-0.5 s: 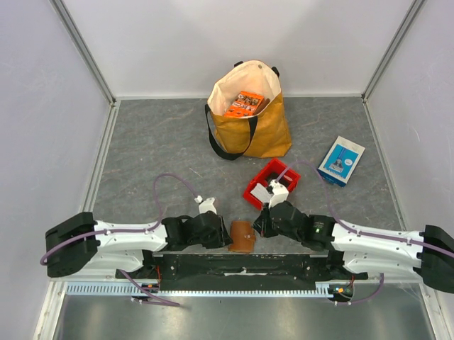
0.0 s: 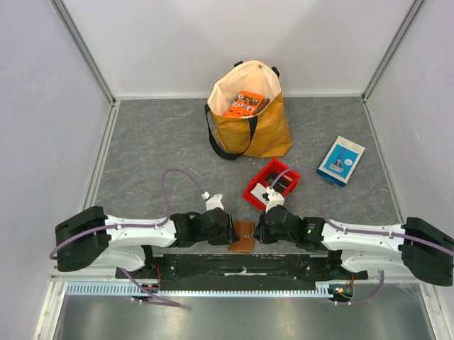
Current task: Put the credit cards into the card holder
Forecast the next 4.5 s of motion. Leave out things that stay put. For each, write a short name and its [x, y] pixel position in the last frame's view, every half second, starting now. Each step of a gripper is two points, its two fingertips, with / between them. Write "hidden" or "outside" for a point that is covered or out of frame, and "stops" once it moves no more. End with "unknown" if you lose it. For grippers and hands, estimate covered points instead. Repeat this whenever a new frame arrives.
robot's left gripper: [229, 238]/[238, 238] [233, 238]/[238, 238] [235, 238]/[239, 238] [235, 238]/[239, 238] [235, 238]/[239, 238] [235, 238]/[239, 238] [234, 238]/[239, 238] [224, 234]/[243, 234] [196, 207]/[214, 202] [189, 211]/[209, 207]
robot's right gripper: [252, 235]/[252, 235] [249, 234]/[249, 234] [256, 235]/[256, 235] [255, 236]/[255, 236] [252, 236]/[252, 236] [252, 234]/[252, 234] [250, 236]/[250, 236] [248, 227]/[259, 223] [287, 181]/[309, 187] [323, 172]/[344, 184]

